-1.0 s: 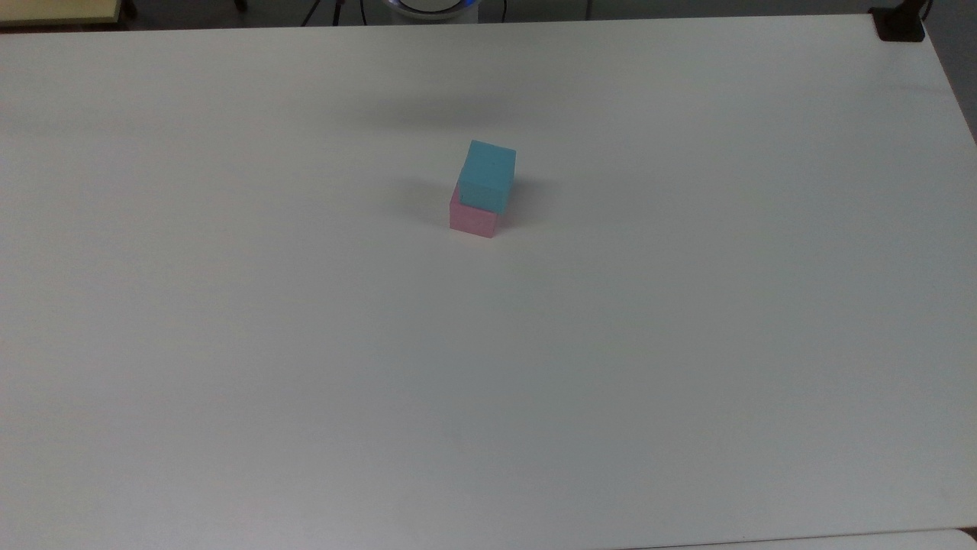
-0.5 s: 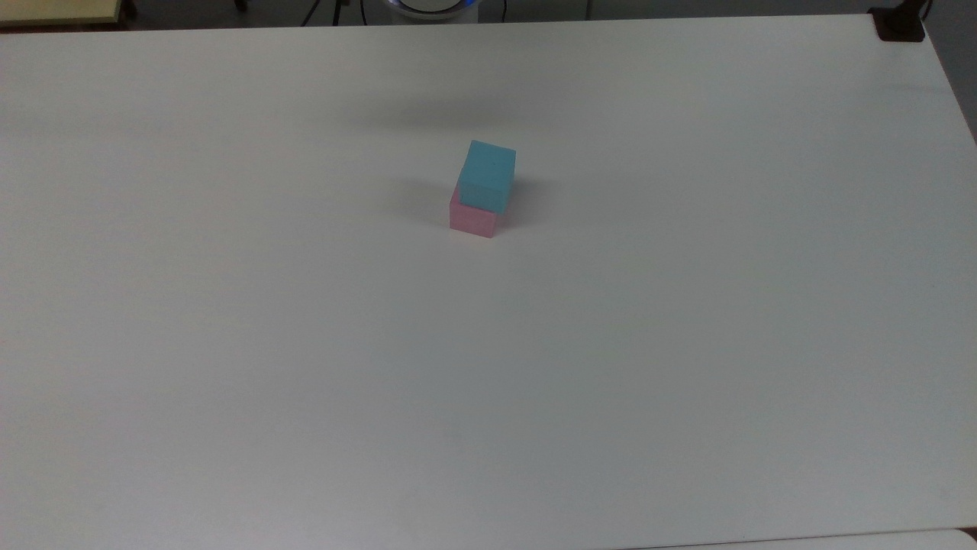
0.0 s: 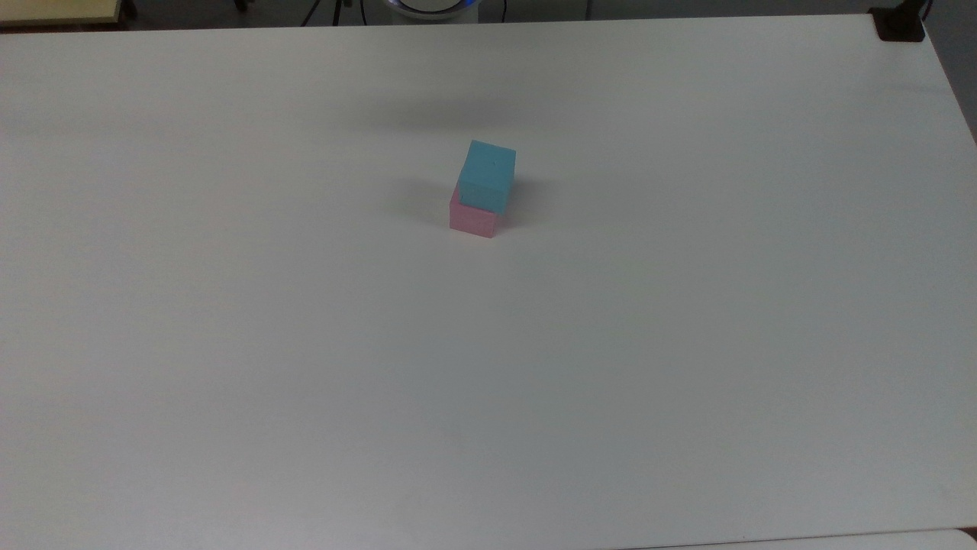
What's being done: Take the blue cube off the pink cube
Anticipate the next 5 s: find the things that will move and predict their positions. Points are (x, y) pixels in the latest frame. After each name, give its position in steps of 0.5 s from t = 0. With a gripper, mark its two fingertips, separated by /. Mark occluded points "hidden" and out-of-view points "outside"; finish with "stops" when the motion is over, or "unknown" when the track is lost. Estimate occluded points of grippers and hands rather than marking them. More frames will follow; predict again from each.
black two-finger robot gripper: (249, 2)/(347, 6) (253, 4)/(351, 11) (256, 9)/(352, 14) (255, 11)/(351, 15) (262, 11)/(356, 15) (339, 43)/(428, 51) (421, 108)/(500, 121) (450, 148)/(525, 159) (457, 159)/(530, 169) (471, 170)/(523, 181) (450, 172)/(499, 182)

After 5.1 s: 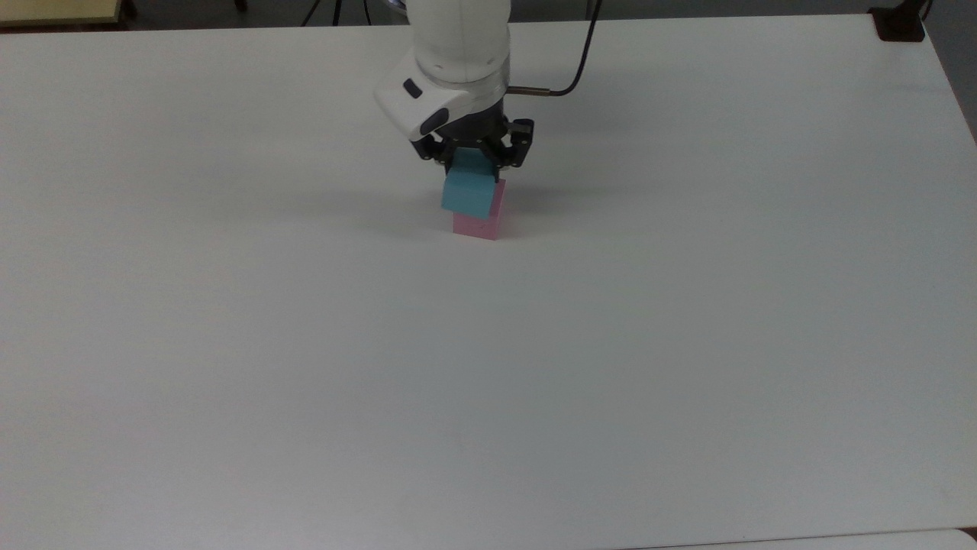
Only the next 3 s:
blue cube: (470, 180) (388, 241) (357, 264) (350, 267) stops
black two-finger robot gripper: (447, 173)/(496, 182) (365, 233)/(412, 236) (331, 262)/(384, 263) (307, 228)/(375, 229) (281, 154)/(365, 160) (278, 35)/(368, 50) outside

